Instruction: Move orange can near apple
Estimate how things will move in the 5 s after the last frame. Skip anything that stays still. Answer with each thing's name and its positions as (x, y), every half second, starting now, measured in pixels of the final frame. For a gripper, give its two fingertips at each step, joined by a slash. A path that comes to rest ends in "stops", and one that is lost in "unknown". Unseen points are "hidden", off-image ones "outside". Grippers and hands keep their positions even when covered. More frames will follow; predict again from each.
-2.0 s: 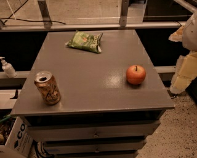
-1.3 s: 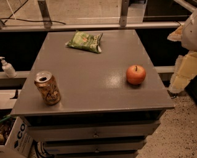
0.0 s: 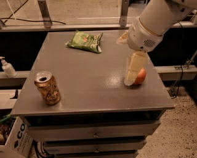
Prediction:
robot gripper: (127, 83)/(117, 42) (129, 99)/(119, 51) (134, 125)/(124, 68) (133, 147)/(124, 84) (130, 146)/(123, 85) (117, 143)/(115, 84) (86, 137)/(96, 81) (61, 129)/(82, 75) (53, 126)/(77, 73) (46, 123)/(73, 74) (36, 118)/(66, 73)

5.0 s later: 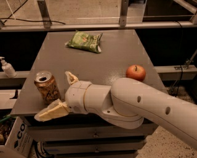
orange soda can: (48, 88) (48, 88) (47, 88) (55, 88) (67, 86) (83, 83) (99, 83) (112, 84) (127, 85) (136, 84) (139, 84)
robot gripper: (36, 118)/(66, 73) (32, 110)/(60, 74) (35, 97)/(52, 80) (45, 96)/(60, 80) (58, 94)/(72, 78) (74, 90)/(89, 75) (89, 89)/(105, 76) (103, 90)/(119, 78) (116, 90)/(135, 80) (125, 88)/(145, 80) (129, 88)/(149, 80)

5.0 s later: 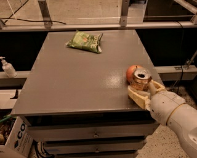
orange soda can: (139, 84) (141, 83) (142, 82) (142, 82) (142, 82) (141, 82) (141, 82) (140, 82) (140, 82) (142, 81) (148, 78)
robot gripper: (129, 88)/(149, 80) (130, 85)/(150, 79) (131, 84)/(151, 78) (131, 84)/(151, 78) (130, 84)/(151, 78) (129, 85)/(151, 79) (129, 85)/(151, 79) (122, 92)/(156, 74) (124, 92)/(167, 71) (129, 87)/(168, 69) (138, 79)/(159, 69)

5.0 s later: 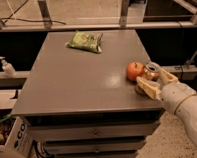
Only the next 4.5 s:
orange soda can: (148, 78) (151, 75) (154, 72) (155, 70) (153, 70) stops
robot gripper: (138, 79)/(159, 69) (141, 76)/(161, 66) (145, 72)/(164, 64) (146, 70)/(164, 62) (144, 70)/(162, 62) (144, 70)/(161, 63) (144, 70)/(162, 63) (138, 76)/(167, 63) (135, 81)/(179, 62) (151, 75)/(192, 59)

